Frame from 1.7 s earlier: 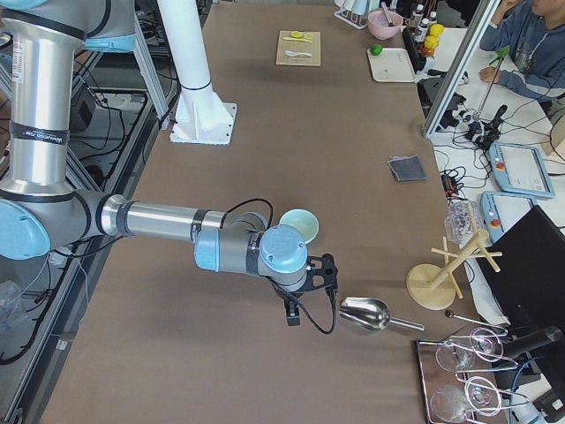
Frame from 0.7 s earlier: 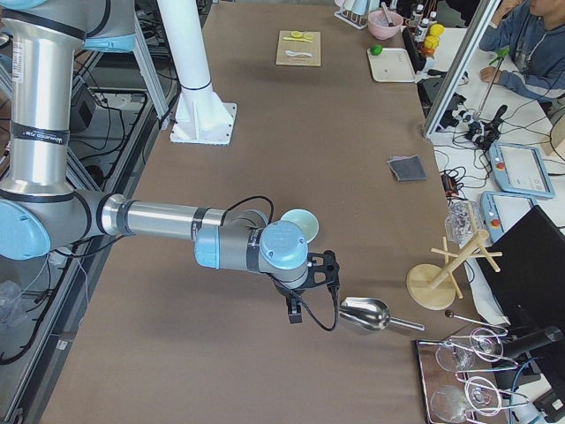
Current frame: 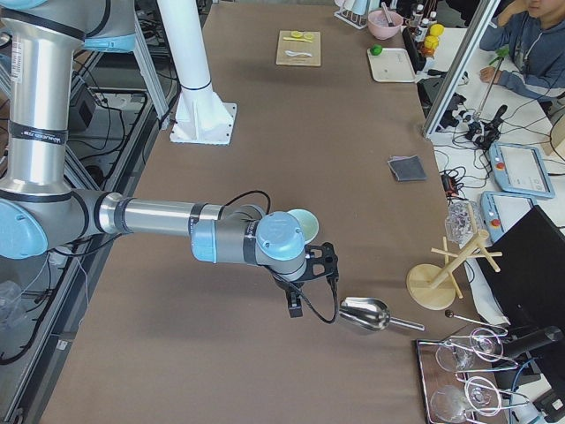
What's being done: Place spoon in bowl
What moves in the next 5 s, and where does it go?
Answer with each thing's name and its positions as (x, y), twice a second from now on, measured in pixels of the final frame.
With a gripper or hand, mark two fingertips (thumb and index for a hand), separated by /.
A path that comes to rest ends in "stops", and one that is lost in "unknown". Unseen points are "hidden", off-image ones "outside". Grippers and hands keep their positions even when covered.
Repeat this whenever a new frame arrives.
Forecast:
light green bowl: (298, 226) (298, 226) (298, 226) hidden (298, 226) (298, 226) (298, 226) (300, 211) (301, 192) (295, 164) (289, 136)
robot's left gripper: outside/(307, 0) outside/(305, 1) outside/(307, 3) (311, 7)/(309, 12) (310, 12)/(308, 18) (312, 12)/(310, 18) (312, 11)/(310, 17) (311, 11)/(310, 18) (307, 26)/(307, 32) (304, 43)/(305, 49) (302, 51)/(302, 57)
robot's right gripper: (293, 273)/(297, 307) (287, 267)/(290, 300) (289, 252)/(290, 284) (303, 232)/(301, 261) (306, 229)/(305, 255) (305, 230)/(307, 254) (301, 234)/(303, 255) (301, 237)/(301, 242) (304, 204)/(304, 205) (296, 165)/(296, 166) (286, 146)/(285, 147)

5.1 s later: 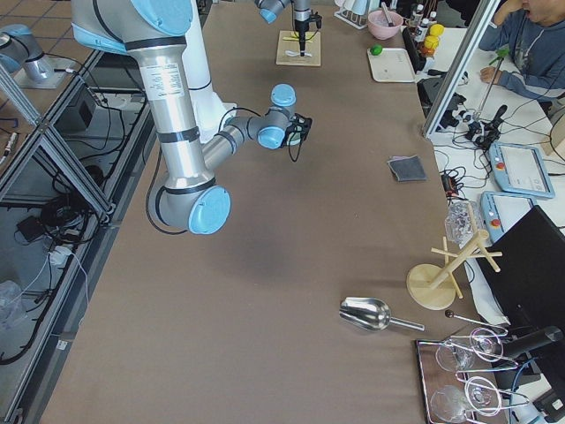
light green bowl: (289, 133) (283, 124) (282, 121) (282, 120) hidden hidden hidden hidden (282, 120) stops
white spoon: (298, 54) (298, 54) (298, 54) (299, 55) (303, 63) (307, 71) (303, 84) (294, 100) (290, 113) (290, 119) (290, 119)
hand on the left: (523, 6)/(528, 2) (523, 6)/(529, 2) (520, 4)/(525, 1) (518, 3)/(522, 0) (520, 3)/(524, 0) (523, 3)/(526, 0) (526, 6)/(530, 1) (530, 11)/(535, 3) (532, 13)/(538, 4) (529, 11)/(533, 3) (520, 5)/(523, 0)
robot's left gripper: (302, 51)/(302, 57) (302, 53)/(302, 58) (302, 55)/(302, 57) (303, 55)/(303, 57) (308, 60)/(309, 61) (311, 72)/(312, 73) (305, 87)/(306, 88) (300, 106)/(301, 107) (297, 112)/(298, 113) (298, 109)/(300, 114) (296, 94)/(298, 102)
robot's right gripper: (285, 144)/(285, 145) (278, 133)/(278, 134) (275, 130)/(275, 131) (275, 128)/(275, 129) (280, 121)/(277, 129) (292, 116)/(284, 133) (300, 139)/(295, 158) (304, 160)/(301, 181) (305, 172)/(302, 193) stops

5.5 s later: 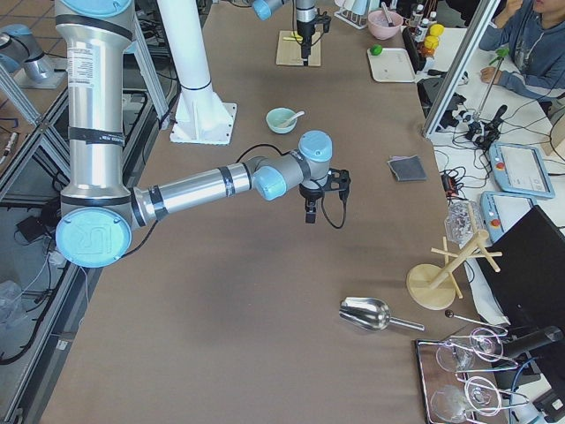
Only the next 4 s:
hand on the left: (520, 5)/(523, 0) (519, 5)/(522, 0) (519, 5)/(522, 0) (519, 5)/(522, 0) (520, 5)/(523, 0) (522, 5)/(525, 0) (528, 11)/(531, 2) (530, 13)/(535, 3) (531, 14)/(538, 3)
robot's left gripper: (310, 56)/(307, 65) (321, 18)/(314, 27) outside/(313, 5) outside outside outside outside outside outside
robot's right gripper: (311, 198)/(310, 222) (312, 235)/(312, 263) (305, 256)/(306, 287) (301, 260)/(303, 292) (302, 260)/(303, 291) (300, 260)/(301, 292) stops

